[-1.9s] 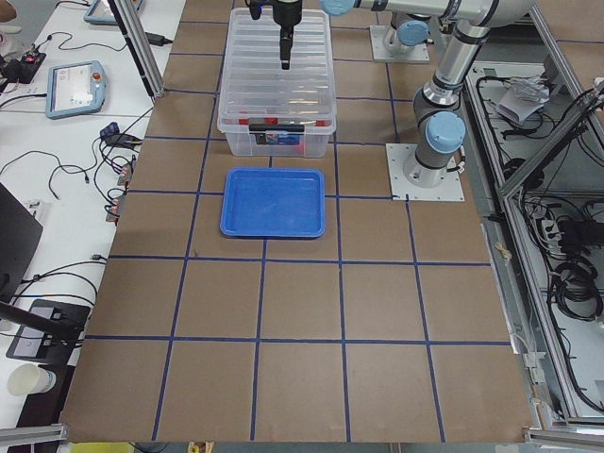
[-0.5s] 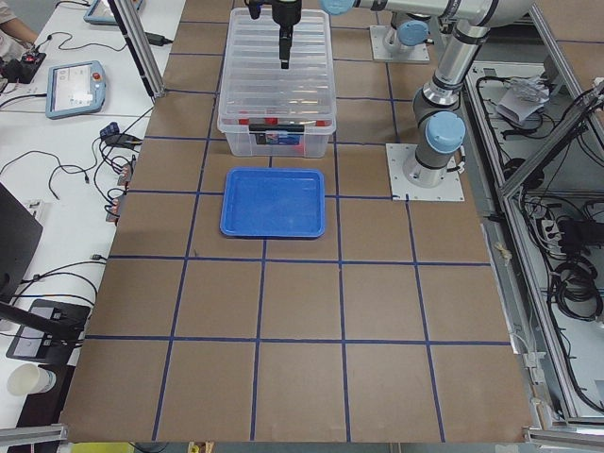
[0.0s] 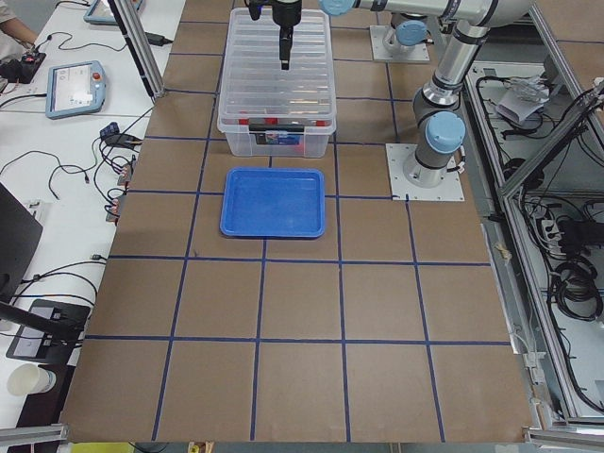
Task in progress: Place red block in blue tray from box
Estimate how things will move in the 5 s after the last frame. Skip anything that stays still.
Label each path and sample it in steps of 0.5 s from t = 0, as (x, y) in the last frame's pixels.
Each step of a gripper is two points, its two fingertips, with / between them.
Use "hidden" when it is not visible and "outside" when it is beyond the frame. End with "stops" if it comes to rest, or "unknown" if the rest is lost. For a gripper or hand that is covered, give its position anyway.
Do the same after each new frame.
clear plastic box lid: (277, 63) (277, 63) (277, 62) (277, 61) (277, 60) (278, 55) (278, 49) (278, 42) (279, 38) stops
black robot gripper: (285, 70)/(285, 64) (285, 70)/(285, 64) (285, 70)/(285, 64) (286, 70)/(286, 64) (286, 70)/(286, 64) (286, 68)/(286, 63) (285, 74)/(285, 69) (283, 82)/(283, 77) (282, 94)/(282, 89) (280, 109)/(280, 103) (285, 117)/(285, 111)

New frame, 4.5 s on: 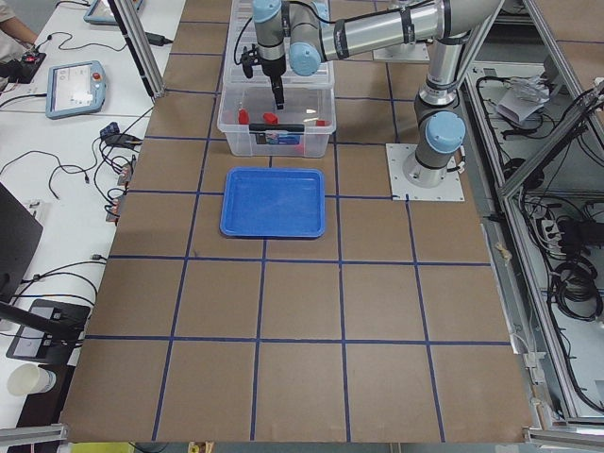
black robot gripper: (280, 109)/(280, 104) (285, 118)/(285, 112) (291, 126)/(290, 120) (290, 131)/(290, 125) (289, 135)/(288, 129) (287, 139)/(287, 132) (285, 139)/(285, 134) (283, 139)/(283, 134) (282, 136)/(282, 131) (280, 133)/(280, 129) (276, 117)/(276, 111)

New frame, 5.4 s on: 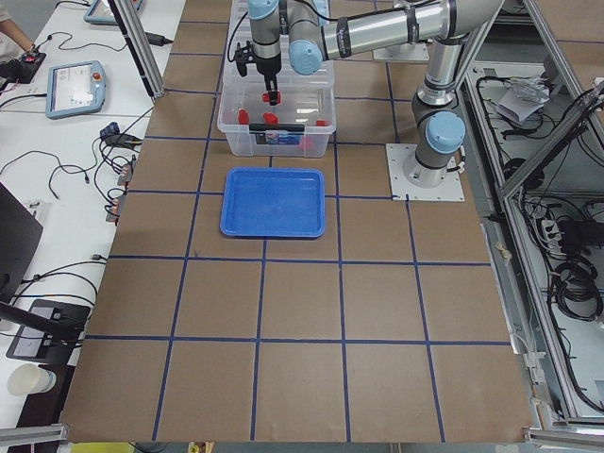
clear plastic box lid: (279, 36) (279, 36) (279, 36) (279, 36) (279, 36) (279, 36) (279, 39) (279, 49) (278, 55) (278, 61) (277, 63)
red block: (271, 97) (265, 131) (260, 162) (263, 173) (267, 183) (270, 193) stops
black robot gripper: (273, 105)/(273, 97) (265, 139)/(265, 132) (258, 171)/(259, 164) (260, 180)/(261, 173) (262, 189)/(262, 182) (263, 196)/(264, 188) (261, 146)/(261, 137) (270, 95)/(270, 88) (277, 84)/(277, 77) (283, 80)/(283, 73) (282, 79)/(283, 72)

